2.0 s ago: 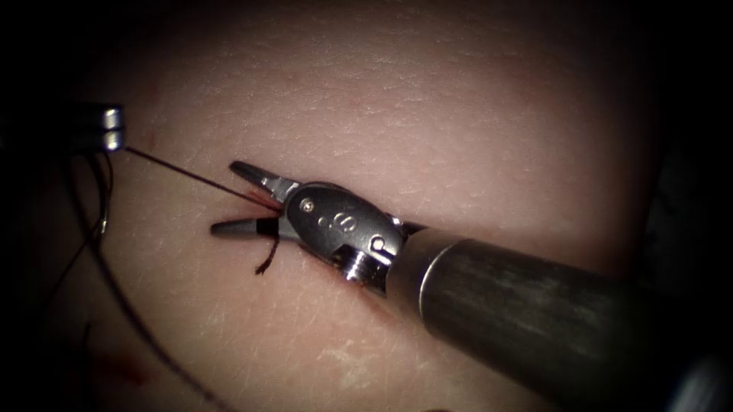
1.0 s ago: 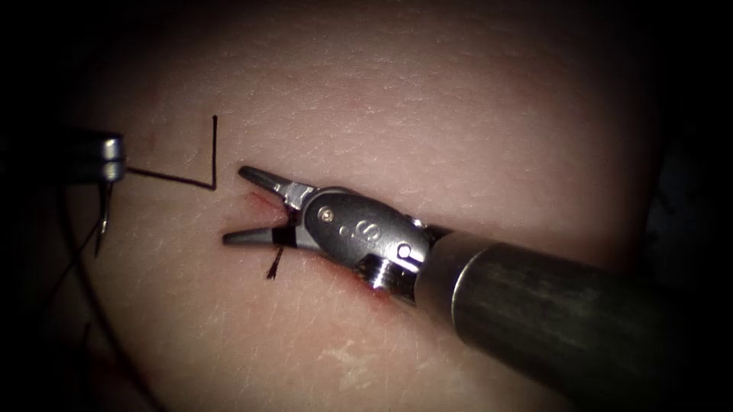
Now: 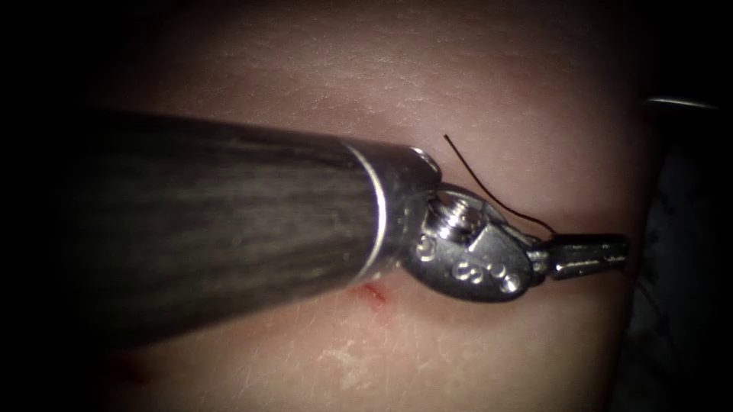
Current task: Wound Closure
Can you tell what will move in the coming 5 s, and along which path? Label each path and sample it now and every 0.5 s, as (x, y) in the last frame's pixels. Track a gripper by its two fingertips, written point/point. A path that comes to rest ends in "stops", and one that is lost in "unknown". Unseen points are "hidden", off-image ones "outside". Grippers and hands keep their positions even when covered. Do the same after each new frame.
long black thread offcut: (567, 246) (564, 261) stops
left gripper: (626, 243)/(626, 262) (569, 166)/(554, 304) (347, 224)/(346, 282) (315, 225)/(322, 279) (283, 225)/(297, 277) (271, 231)/(285, 272) (273, 240)/(281, 264) (275, 248)/(279, 260) (278, 253)/(283, 268) (274, 252)/(277, 267) (268, 268)/(272, 282)
right gripper: (648, 101)/(653, 108) (600, 84)/(596, 89) (515, 77)/(488, 153) (455, 115)/(433, 191) (395, 153)/(377, 229) (352, 178)/(342, 252) (321, 193)/(319, 264) (285, 208)/(291, 275) (225, 215)/(237, 279) (205, 221)/(219, 285) (225, 204)/(226, 239)

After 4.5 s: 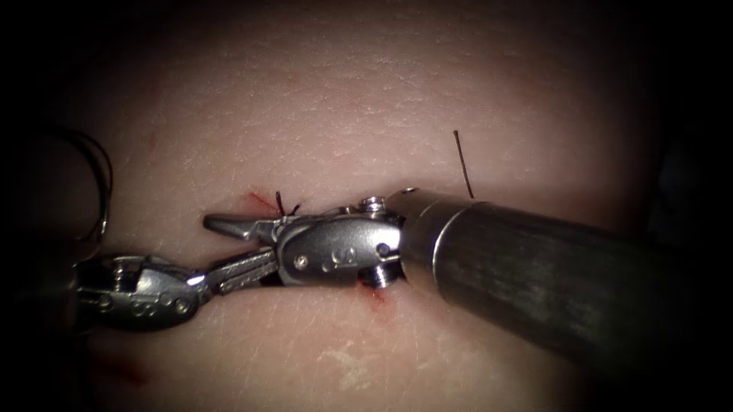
long black suture thread: (74, 235) (74, 235) (74, 235) (77, 225) (80, 212) (78, 214) (78, 214) (79, 209) (80, 204) stops
long black thread offcut: (564, 261) (564, 261) (564, 261) (564, 261) (564, 261) (564, 261) (553, 266) (545, 268) (538, 268) stops
left gripper: (274, 252)/(277, 267) (268, 268)/(272, 282) (235, 202)/(238, 215) (219, 91)/(221, 104) (211, 68)/(212, 80) (188, 58)/(188, 66) (140, 163)/(140, 168) (136, 208)/(136, 213) (143, 231)/(143, 237) (144, 236)/(144, 241) (139, 228)/(140, 233)
right gripper: (205, 221)/(219, 285) (225, 204)/(226, 239) (321, 163)/(315, 238) (399, 160)/(385, 238) (388, 169)/(374, 245) (387, 172)/(373, 248) (386, 175)/(369, 252) (381, 177)/(363, 255) (375, 180)/(356, 258) (371, 182)/(352, 260) (368, 183)/(349, 262)

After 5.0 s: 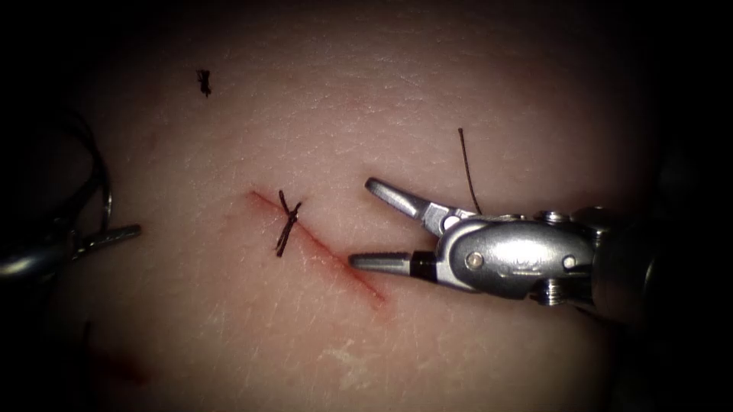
curved suture needle: (96, 167) (153, 124) (253, 124) (288, 126) (301, 134) (302, 143) (303, 144) (304, 148) (304, 151) (302, 156) (313, 165)
long black suture thread: (80, 201) (126, 167) (210, 135) (244, 128) (260, 132) (266, 135) (280, 133) (301, 135) (306, 138) (314, 143) (344, 144)
left gripper: (139, 228)/(140, 233) (135, 192)/(143, 206) (232, 208)/(245, 226) (263, 210)/(276, 231) (272, 214)/(287, 235) (273, 220)/(290, 237) (270, 216)/(287, 234) (267, 215)/(286, 231) (265, 214)/(284, 229) (255, 209)/(280, 231) (235, 202)/(278, 247)
right gripper: (368, 183)/(349, 262) (369, 184)/(352, 263) (382, 162)/(350, 247) (331, 155)/(298, 237) (278, 125)/(247, 203) (276, 79)/(242, 156) (301, 70)/(262, 147) (303, 59)/(261, 130) (299, 68)/(257, 137) (295, 87)/(261, 140) (301, 98)/(285, 120)

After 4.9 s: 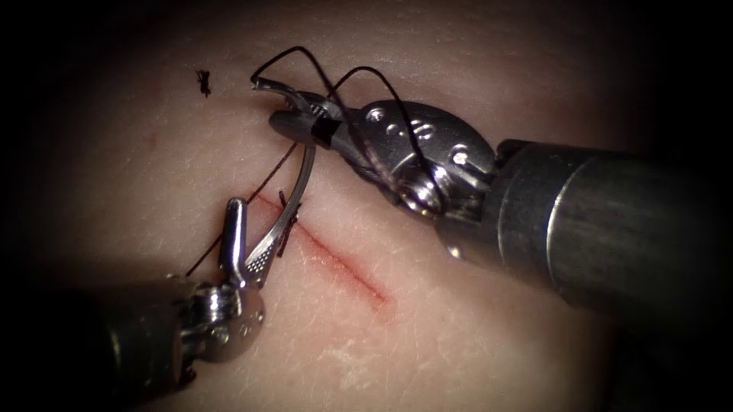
curved suture needle: (300, 164) (364, 169) (389, 157) (366, 163) (351, 174) (324, 196) (302, 227) (300, 244) (291, 256) (292, 276) (308, 266)
long black suture thread: (328, 143) (410, 149) (418, 189) (396, 217) (380, 236) (355, 256) (333, 278) (334, 288) (333, 292) (336, 300) (358, 296)
long black thread offcut: (536, 268) (536, 268) (536, 268) (536, 268) (536, 268) (535, 269) (529, 274) (526, 277) (521, 280) (524, 280) (531, 276)
left gripper: (237, 200)/(275, 236) (225, 208)/(289, 291) (268, 286)/(283, 325) (287, 275)/(295, 294) (290, 267)/(296, 282) (285, 262)/(290, 278) (274, 266)/(280, 279) stops
right gripper: (286, 97)/(270, 119) (359, 102)/(344, 122) (392, 84)/(379, 108) (366, 97)/(354, 122) (349, 114)/(340, 138) (324, 140)/(316, 164) (301, 175)/(295, 197) (302, 193)/(294, 215) (294, 205)/(286, 226) (292, 227)/(284, 247) (307, 217)/(298, 238)

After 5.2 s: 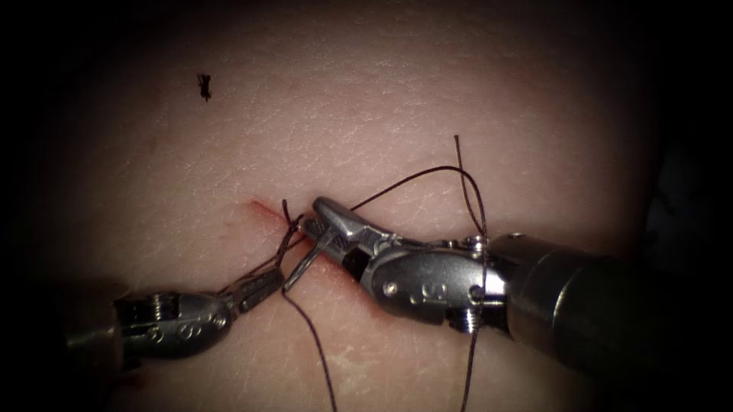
curved suture needle: (317, 252) (334, 234) (352, 216) (371, 198) (378, 189) (377, 189) (372, 192) (363, 199) (346, 218) (345, 216) (357, 198)
long black suture thread: (371, 291) (388, 281) (404, 270) (417, 259) (426, 245) (434, 213) (440, 201) (438, 198) (412, 207) (415, 200) (429, 188)
long black thread offcut: (533, 274) (536, 272) (538, 270) (538, 270) (538, 270) (538, 270) (537, 271) (533, 274) (520, 281) (506, 285) (504, 278)
left gripper: (277, 271)/(283, 285) (287, 271)/(293, 285) (295, 270)/(301, 285) (294, 271)/(300, 285) (295, 270)/(300, 285) (300, 268)/(305, 283) (305, 265)/(309, 279) stops
right gripper: (316, 204)/(306, 224) (332, 182)/(322, 204) (350, 160)/(340, 183) (371, 140)/(359, 165) (375, 134)/(363, 157) (381, 123)/(369, 146) (379, 119)/(366, 142) (368, 123)/(357, 146) (341, 149)/(331, 172) (341, 147)/(332, 169) (357, 127)/(347, 148)

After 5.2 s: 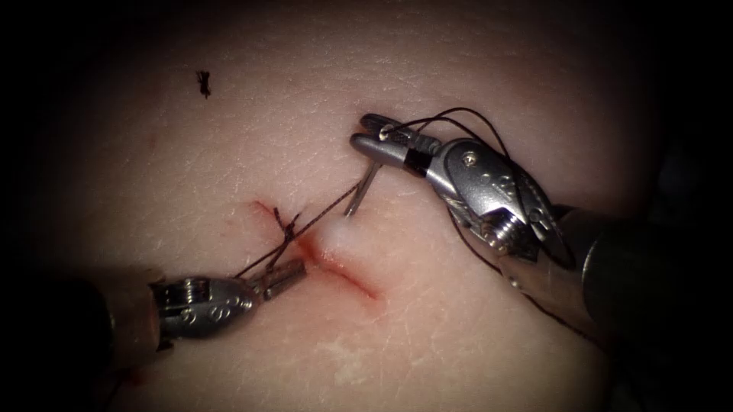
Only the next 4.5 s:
curved suture needle: (361, 192) (362, 190) (337, 225) (318, 261) (329, 253) (332, 248) (335, 243) (336, 244) (337, 248) (338, 252)
long black suture thread: (433, 183) (438, 171) (418, 184) (410, 182) (399, 184) (401, 178) (403, 172) (407, 172) (411, 176) (415, 180)
long black thread offcut: (505, 275) (505, 275) (496, 283) (488, 284) (493, 278) stops
left gripper: (301, 261)/(306, 275) (305, 263)/(309, 277) (296, 268)/(301, 282) (293, 271)/(298, 284) (290, 278)/(293, 294) (302, 279)/(296, 306) (314, 280)/(299, 318) (321, 292)/(306, 329) (325, 311)/(316, 338) (330, 330)/(326, 348)
right gripper: (362, 120)/(352, 141) (363, 113)/(353, 134) (332, 156)/(325, 175) (306, 191)/(300, 214) (317, 174)/(309, 214) (336, 158)/(333, 197) (355, 143)/(356, 181) (368, 148)/(371, 188) (377, 166)/(379, 211) (386, 185)/(388, 233)

